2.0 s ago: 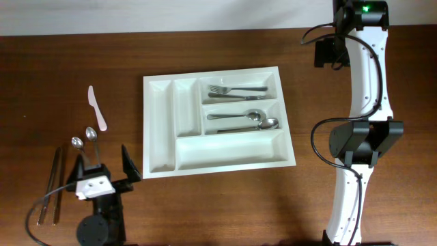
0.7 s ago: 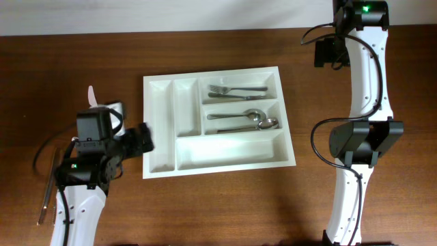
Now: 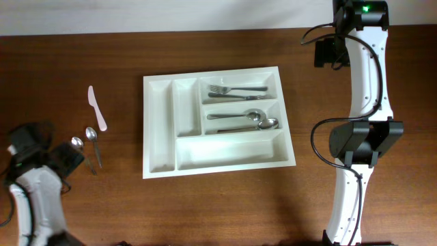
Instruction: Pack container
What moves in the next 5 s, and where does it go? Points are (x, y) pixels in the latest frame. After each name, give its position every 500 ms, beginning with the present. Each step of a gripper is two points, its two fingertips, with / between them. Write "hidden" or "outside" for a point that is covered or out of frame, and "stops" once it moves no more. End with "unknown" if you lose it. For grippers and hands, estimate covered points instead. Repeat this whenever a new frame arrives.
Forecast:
metal tongs: hidden (53, 186) (53, 186) (53, 186) (53, 186) (54, 186) (56, 186) (59, 185) (59, 185) (62, 182) (65, 178)
robot's left gripper: (43, 187)/(69, 161) (36, 187)/(60, 160) (24, 168)/(55, 150) (22, 163)/(53, 149) (32, 172)/(62, 158) (42, 177)/(67, 164) (51, 175)/(66, 167) (50, 172)/(60, 165) (47, 173)/(63, 163) (54, 172)/(62, 167) (56, 169)/(59, 166)

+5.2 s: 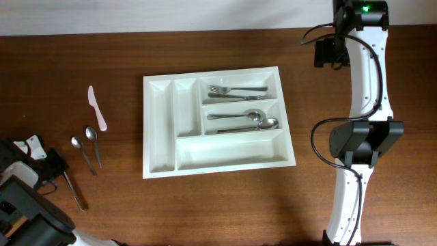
metal tongs: (65, 176) (56, 148) (116, 109) hidden hidden hidden hidden hidden (227, 150) stops
robot's left gripper: (57, 167)/(60, 164) (37, 133)/(41, 130) (114, 88)/(118, 89) (215, 95)/(217, 99) (225, 115)/(227, 120) (244, 132)/(245, 137) (245, 140)/(246, 144) (242, 124)/(248, 154) (187, 62)/(213, 80) (113, 71)/(146, 71) (98, 112)/(126, 101)

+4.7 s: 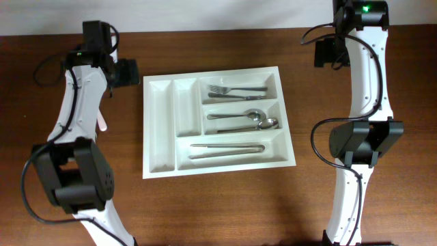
pink plastic knife: (96, 108) (96, 108) (96, 108) (96, 108) (97, 108) (97, 108) (98, 108) (96, 106) (90, 94) (123, 85) (156, 89)
robot's left gripper: (98, 84)/(130, 78) (95, 114)/(123, 101) (79, 120)/(105, 104) (89, 123)/(113, 106) (94, 128)/(116, 113) (97, 124)/(112, 114) (103, 119)/(105, 118) (103, 120)/(105, 118) (95, 105)/(98, 103) (121, 90)/(125, 89) (166, 98)/(170, 97)

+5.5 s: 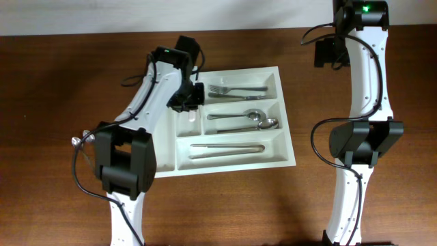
pink plastic knife: (190, 99) (188, 108) (190, 112) stops
robot's left gripper: (191, 108)/(195, 108) (186, 118)/(190, 117) (177, 116)/(201, 113) (170, 94)/(193, 90) (109, 105)/(132, 92) (85, 115)/(109, 101) (75, 116)/(100, 100) (95, 136)/(117, 122) (95, 153)/(113, 136) (88, 151)/(105, 135) (88, 147)/(105, 133)

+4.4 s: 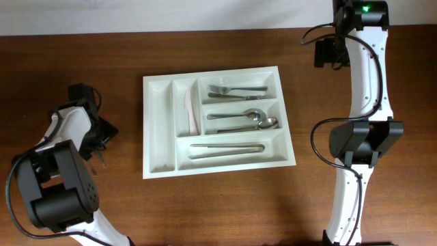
small metal spoon: (94, 146) (94, 146) (94, 146) (94, 146) (93, 145) (92, 144) (91, 143) (102, 123) (124, 111) (146, 112) (158, 121)
robot's left gripper: (88, 154)/(106, 138) (88, 148)/(105, 134) (88, 143)/(104, 130) (89, 140)/(101, 130) (85, 139)/(94, 133) (85, 137)/(85, 137) (86, 137)/(86, 137) (96, 114)/(96, 114) (143, 92)/(143, 92) (150, 101)/(150, 101) (149, 108)/(165, 100)

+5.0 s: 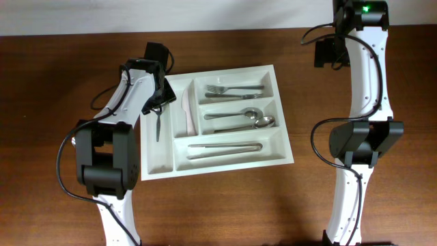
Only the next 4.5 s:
robot's left gripper: (149, 108)/(165, 100) (135, 83)/(153, 75) (99, 89)/(116, 79) (61, 115)/(78, 104) (73, 138)/(90, 129) (79, 148)/(95, 139) (81, 150)/(96, 140) (72, 152)/(87, 142) (72, 151)/(80, 145) (76, 147)/(76, 147)

